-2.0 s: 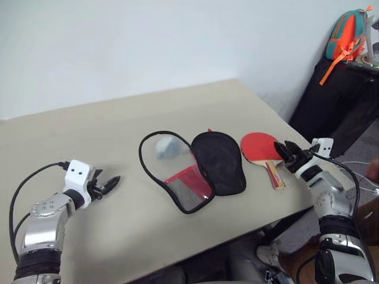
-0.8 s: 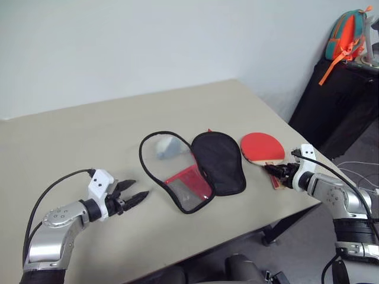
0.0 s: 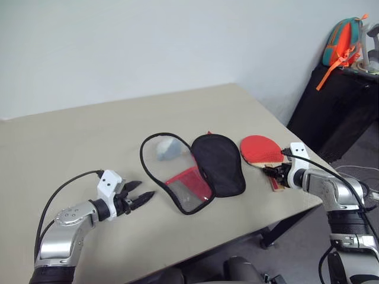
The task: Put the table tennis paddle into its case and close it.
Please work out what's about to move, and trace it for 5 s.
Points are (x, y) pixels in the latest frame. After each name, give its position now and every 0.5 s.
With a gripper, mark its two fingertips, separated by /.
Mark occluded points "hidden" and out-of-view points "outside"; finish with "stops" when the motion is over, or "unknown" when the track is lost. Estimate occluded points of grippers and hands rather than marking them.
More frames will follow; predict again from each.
red table tennis paddle: (264, 154) (261, 156) (256, 157) (226, 149) (211, 154) (214, 156) (216, 156) (220, 157) stops
red and black paddle case: (194, 169) (194, 169) (194, 169) (194, 169) (194, 169) (194, 169) (194, 169) (197, 170) (219, 160) (222, 164) (223, 164)
left gripper: (156, 192)/(143, 182) (160, 191)/(147, 181) (162, 189)/(150, 179) (163, 188)/(151, 177) (161, 190)/(149, 180) (159, 192)/(146, 182) (159, 191)/(147, 180) (164, 185)/(152, 173) (213, 163)/(202, 153) (219, 170)/(210, 163) (223, 175)/(217, 172)
right gripper: (262, 170)/(271, 168) (260, 176)/(271, 173) (261, 175)/(269, 172) (232, 170)/(241, 166) (219, 175)/(227, 171) (221, 178)/(229, 174) (221, 177)/(229, 173) (222, 172)/(233, 169) (262, 116)/(272, 120) (266, 121)/(274, 123) (266, 125)/(273, 127)

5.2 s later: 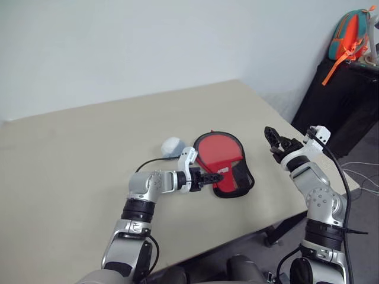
red table tennis paddle: (220, 157) (219, 158) (208, 175) (203, 189) stops
red and black paddle case: (224, 164) (221, 166) (209, 185) (201, 201) stops
blue and white plush zipper charm: (171, 149) (171, 149) (168, 156) (166, 161) (166, 162) (166, 162) (166, 162) (166, 162) (166, 162) (168, 162) (192, 150)
left gripper: (224, 177)/(219, 176) (219, 185)/(215, 184) (198, 207)/(194, 205) (187, 222)/(183, 221) (190, 209)/(185, 203) (196, 189)/(189, 177) (208, 195)/(200, 180) stops
right gripper: (266, 127)/(273, 129) (267, 131)/(274, 133) (266, 134)/(274, 136) (263, 135)/(276, 141) (257, 132)/(274, 138) (248, 125)/(265, 129) (225, 125)/(242, 125) (180, 144)/(195, 138) (168, 159)/(181, 152) (174, 167)/(179, 163) (197, 154)/(201, 150)

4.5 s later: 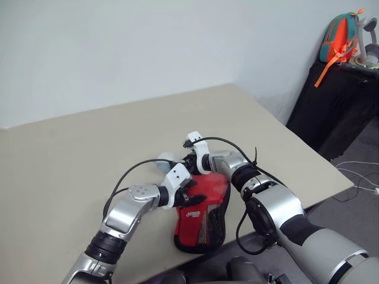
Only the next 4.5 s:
red table tennis paddle: (203, 191) (204, 192) (205, 193) (208, 193) (211, 193) (211, 193) (211, 193) (211, 193) (209, 193) (204, 193)
red and black paddle case: (201, 204) (203, 204) (204, 204) (207, 205) (209, 206) (209, 206) (209, 206) (209, 206) (207, 206) (203, 206)
blue and white plush zipper charm: (168, 162) (192, 150) (217, 138) (245, 157) (255, 184) (246, 221) (243, 239) (236, 212) (237, 206) (227, 244)
left gripper: (207, 197)/(198, 183) (208, 196)/(199, 182) (210, 196)/(201, 182) (213, 197)/(203, 183) (214, 198)/(205, 184) (214, 199)/(205, 185) (214, 199)/(205, 186) (215, 199)/(205, 186) (205, 191)/(196, 179) (183, 182)/(173, 172)
right gripper: (174, 167)/(179, 163) (197, 154)/(201, 150) (221, 140)/(224, 138) (252, 163)/(256, 160) (264, 193)/(270, 189) (256, 234)/(262, 228) (255, 251)/(261, 245) (246, 218)/(251, 213) (249, 193)/(259, 188) (270, 180)/(281, 174)

